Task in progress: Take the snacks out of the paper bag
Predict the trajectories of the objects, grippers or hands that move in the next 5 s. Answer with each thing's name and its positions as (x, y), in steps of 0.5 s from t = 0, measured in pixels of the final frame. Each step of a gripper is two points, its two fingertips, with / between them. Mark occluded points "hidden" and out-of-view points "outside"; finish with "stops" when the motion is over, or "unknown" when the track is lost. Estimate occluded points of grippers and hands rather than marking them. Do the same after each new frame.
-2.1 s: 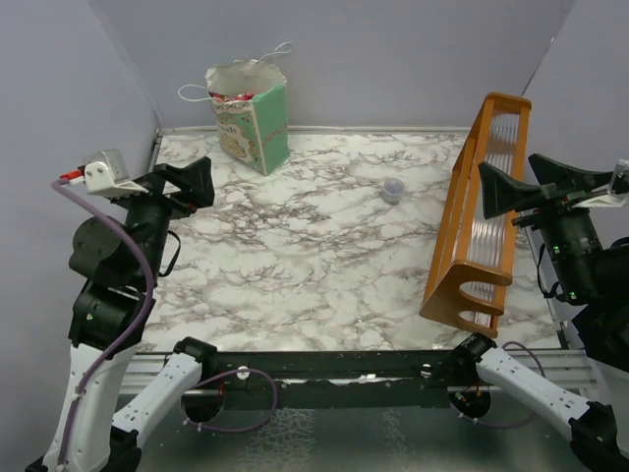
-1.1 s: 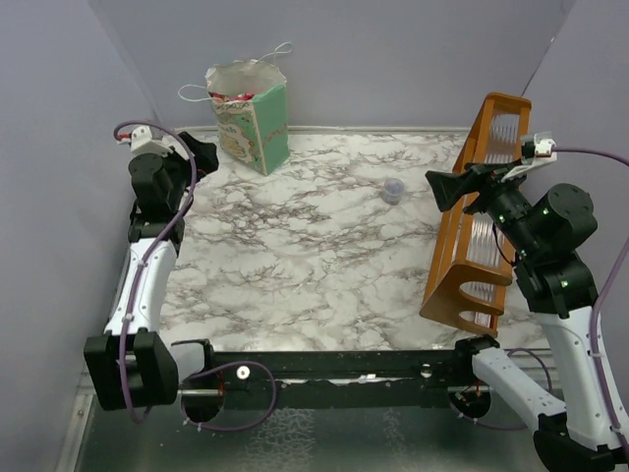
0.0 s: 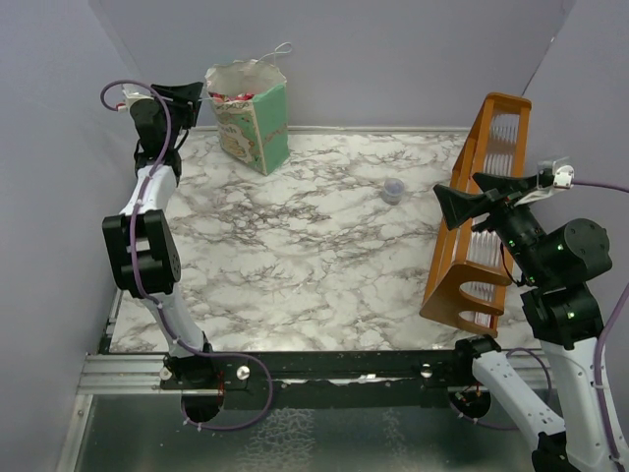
green paper bag: (250, 116) (250, 116) (247, 117) (228, 152) (212, 202) (208, 239) (211, 252) (211, 252) (211, 252) (213, 252) (230, 251)
purple snack packet: hidden hidden (223, 110) (211, 161) (200, 218) (187, 255) (186, 262) (186, 262) (185, 262) (187, 261) (202, 254)
teal snack packet: hidden hidden (246, 107) (230, 146) (220, 195) (215, 234) (218, 246) (218, 246) (218, 246) (219, 246) (236, 244)
yellow-green snack packet: hidden hidden hidden hidden (181, 206) (178, 234) (182, 241) (182, 241) (182, 241) (184, 241) (203, 234)
robot's left gripper: (195, 96)/(196, 82) (198, 92)/(198, 90) (201, 111)/(201, 110) (206, 165)/(206, 164) (198, 229)/(198, 228) (162, 270)/(163, 269) (151, 274)/(152, 273) (156, 274)/(157, 273) (158, 276)/(159, 275) (156, 278)/(157, 277) (165, 260)/(167, 258)
robot's right gripper: (437, 183)/(474, 172) (437, 183)/(474, 172) (435, 184)/(471, 173) (429, 190)/(466, 176) (410, 196)/(442, 177) (382, 212)/(401, 187) (290, 244)/(308, 217) (226, 190)/(250, 182) (217, 184)/(228, 181) (214, 172)/(216, 171) (284, 179)/(285, 179)

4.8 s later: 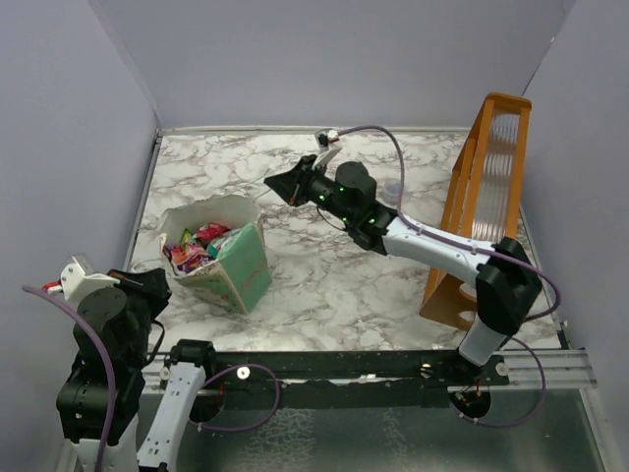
green paper bag: (218, 253) (254, 249) (255, 249) (255, 248) (250, 247) (230, 251) (226, 257) (235, 261) stops
purple snack packet: (191, 259) (226, 245) (228, 244) (228, 243) (226, 237) (209, 231) (211, 233) (225, 238) stops
teal snack packet: (224, 244) (261, 243) (264, 243) (264, 243) (257, 244) (234, 247) (232, 254) (246, 261) (249, 264) stops
yellow-green snack packet: (189, 238) (232, 225) (237, 223) (238, 223) (239, 220) (223, 221) (213, 221) hidden hidden hidden hidden
robot's left gripper: (158, 270)/(160, 268) (173, 243)/(182, 235) (179, 243)/(196, 226) (187, 236)/(194, 228) (178, 209)/(179, 208) (150, 181)/(151, 180) (194, 189)/(196, 189) (222, 213)/(223, 213) (219, 217)/(220, 217) (215, 219)/(216, 219) (215, 221)/(216, 220)
robot's right gripper: (265, 180)/(266, 180) (301, 188)/(303, 187) (307, 191)/(308, 191) (308, 193)/(309, 192) (303, 200)/(305, 199) (276, 215)/(277, 215) (281, 250)/(282, 249) (301, 271)/(304, 268) (305, 233)/(329, 215) (245, 239)/(257, 232) (218, 256)/(224, 255)

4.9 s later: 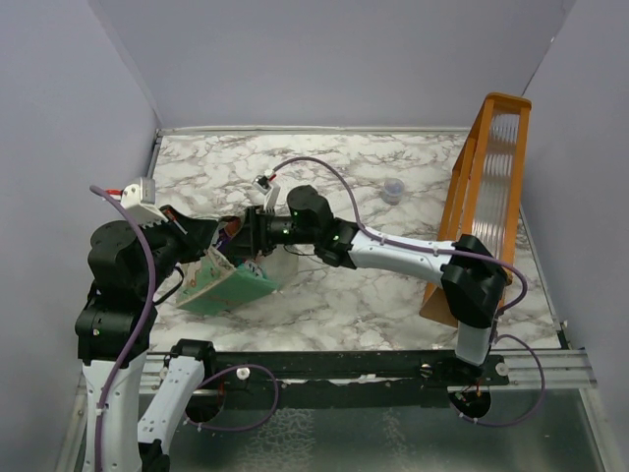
green paper bag: (238, 264) (237, 264) (231, 264) (229, 264) (229, 264) (231, 266) (236, 271) (243, 276) stops
purple snack packet: (226, 242) (225, 242) (226, 253) (234, 240) (287, 235) (327, 230) (330, 220) (333, 211) stops
teal snack packet: (251, 268) (251, 268) (244, 274) (240, 271) (237, 270) (238, 271) (243, 274) (252, 278) (257, 281) stops
yellow-green snack packet: hidden hidden (211, 234) (209, 235) (213, 237) (220, 239) (228, 242) (241, 243) hidden hidden hidden
blue snack packet: hidden hidden (203, 253) (204, 254) (204, 258) (207, 261) (215, 261) hidden hidden hidden hidden
robot's left gripper: (215, 220)/(216, 220) (211, 223)/(212, 223) (195, 230)/(196, 229) (192, 231)/(193, 230) (189, 232)/(190, 231) (181, 232)/(183, 232) (193, 231)/(194, 231) (240, 236)/(241, 237) (250, 258)/(251, 258) (245, 256)/(246, 256) (236, 249)/(237, 249)
robot's right gripper: (221, 253)/(229, 251) (220, 256)/(221, 256) (219, 247)/(220, 247) (223, 237)/(223, 236) (314, 190)/(315, 189) (329, 227)/(331, 226) (323, 191)/(329, 190) (305, 204)/(327, 194) (290, 264)/(307, 244) (290, 280)/(310, 258) (283, 277)/(293, 263)

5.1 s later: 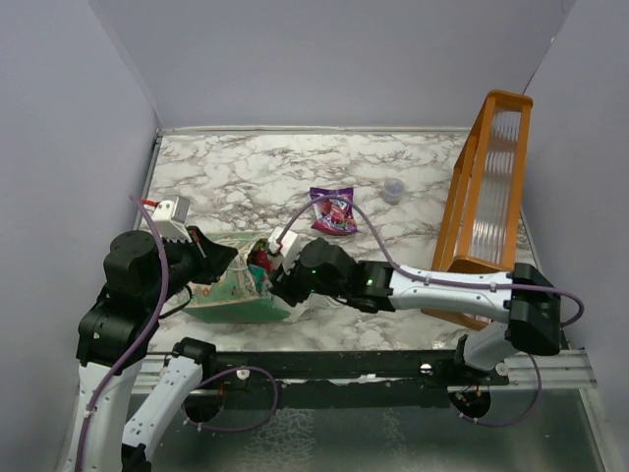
teal snack packet: (258, 280) hidden (258, 283) (257, 283) (265, 282) (279, 280) (307, 274) (340, 210) (363, 197) (360, 205) hidden
robot's left gripper: (236, 249)/(237, 249) (238, 241)/(239, 241) (238, 245)/(239, 245) (238, 246)/(239, 246) (237, 248)/(238, 248) (230, 246)/(231, 246) (211, 242)/(213, 242) (209, 241)/(210, 241) (212, 241)/(213, 241) (217, 244)/(218, 244) (229, 253)/(230, 253)
robot's right gripper: (270, 289)/(279, 275) (231, 318)/(238, 301) (253, 308)/(273, 282) (253, 305)/(276, 278) (260, 292)/(265, 287) (274, 279)/(276, 277) (315, 277)/(317, 275) (340, 227)/(342, 225) (357, 200)/(358, 198) (354, 212)/(354, 210) (340, 206)/(358, 188)

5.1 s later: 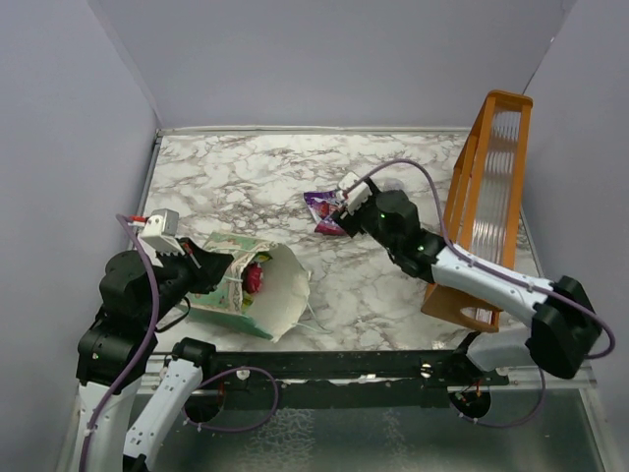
yellow-green snack packet: (255, 261) (255, 261) (252, 261) (250, 262) hidden hidden (249, 266) (251, 279) (282, 276) (320, 207) (319, 194)
blue snack packet: hidden hidden (240, 275) hidden hidden hidden (238, 284) (242, 305) (251, 310) stops
robot's left gripper: (231, 255)/(232, 255) (229, 253)/(230, 253) (227, 252)/(228, 252) (227, 253)/(228, 253) (226, 254)/(227, 254) (225, 255)/(226, 255) (220, 254)/(221, 254) (214, 252)/(215, 252) (209, 251)/(210, 251) stops
robot's right gripper: (337, 212)/(355, 193) (294, 303)/(297, 275) (261, 293)/(266, 272) (237, 275)/(247, 252) (235, 258)/(241, 245) (241, 257)/(242, 255) (253, 268)/(253, 267) (273, 281)/(273, 279) (307, 263)/(307, 261) (344, 192)/(346, 191) (332, 180)/(334, 179)

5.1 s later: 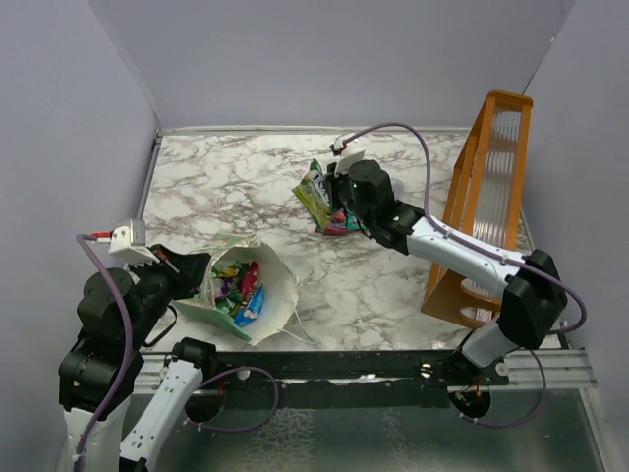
green paper bag: (240, 290) (242, 290) (254, 294) (254, 294) (254, 294) (253, 294) (251, 294) stops
yellow-green snack packet: (316, 194) (329, 202) stops
blue snack packet: (251, 306) (250, 306) (259, 312) (259, 312) (259, 312) (259, 312) (259, 313) (256, 315) (252, 316) (261, 310) (281, 303)
orange wooden rack: (480, 213) (480, 213) (480, 213) (483, 220) (486, 225) stops
robot's left gripper: (206, 253)/(207, 253) (210, 258)/(211, 258) (237, 269)/(238, 269) (237, 269)/(237, 269) (237, 269)/(238, 269) (234, 267)/(235, 267) (233, 267)/(234, 267) (231, 267)/(232, 267) (230, 266)/(231, 266) (229, 266)/(230, 266) (223, 265)/(224, 265)
robot's right gripper: (324, 181)/(326, 180) (352, 194)/(353, 194) (353, 197)/(359, 196) (349, 198)/(363, 194) (312, 278)/(315, 259) (296, 308)/(291, 281) (286, 325)/(277, 308) (268, 323)/(253, 305) (257, 322)/(251, 314) (263, 316)/(262, 313) (283, 311)/(282, 306)

